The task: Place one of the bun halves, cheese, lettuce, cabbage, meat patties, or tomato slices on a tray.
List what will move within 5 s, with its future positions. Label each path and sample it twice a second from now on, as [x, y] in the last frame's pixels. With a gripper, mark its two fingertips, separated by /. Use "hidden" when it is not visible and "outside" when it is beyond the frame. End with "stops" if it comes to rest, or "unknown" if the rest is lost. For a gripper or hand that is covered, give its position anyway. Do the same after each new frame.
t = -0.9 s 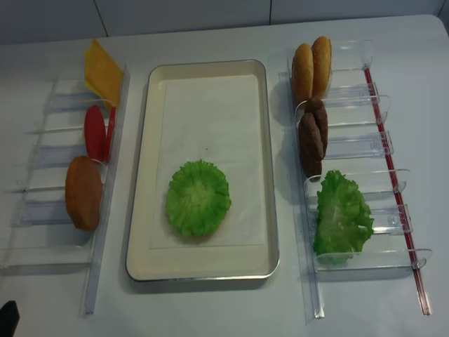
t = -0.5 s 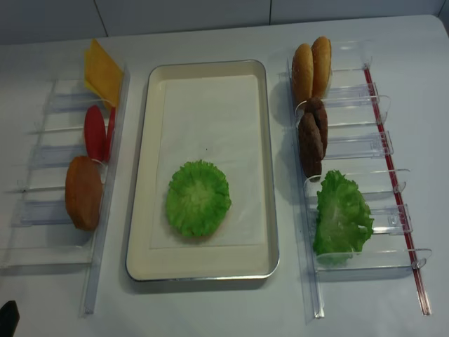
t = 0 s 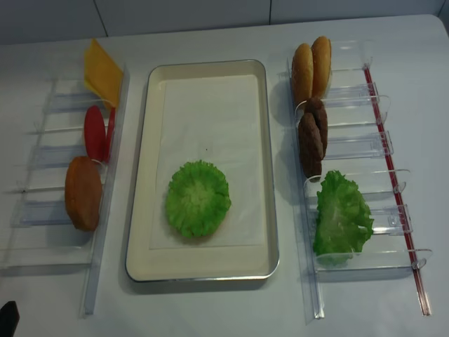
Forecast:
red tomato slice: [109, 135] [109, 135] [109, 135] [108, 135] [106, 135] [108, 124] [125, 88] [172, 155] [202, 193] [207, 189] [205, 193]
black robot gripper: [0, 300]/[13, 302] [1, 298]/[34, 301] [32, 226]/[53, 219] [56, 192]/[72, 187] [81, 159]/[90, 156] [102, 121]/[107, 120] [118, 86]/[122, 83] [163, 152]/[166, 146] [192, 190]/[196, 182] [196, 189]/[200, 182] [193, 192]/[197, 186]

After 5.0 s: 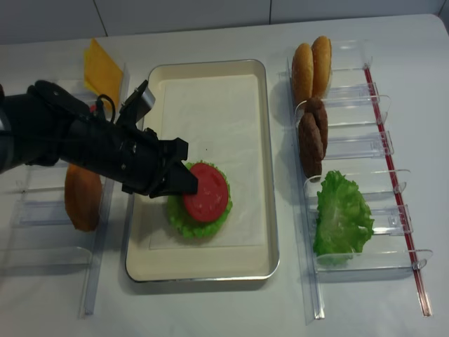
black robot gripper: [193, 192]/[197, 186] [179, 194]/[193, 184] [140, 187]/[159, 183] [81, 144]/[103, 144] [21, 221]/[44, 214] [1, 284]/[27, 285] [14, 306]/[41, 316] [9, 300]/[36, 309] [0, 300]/[26, 306] [0, 299]/[20, 305] [0, 299]/[13, 303]

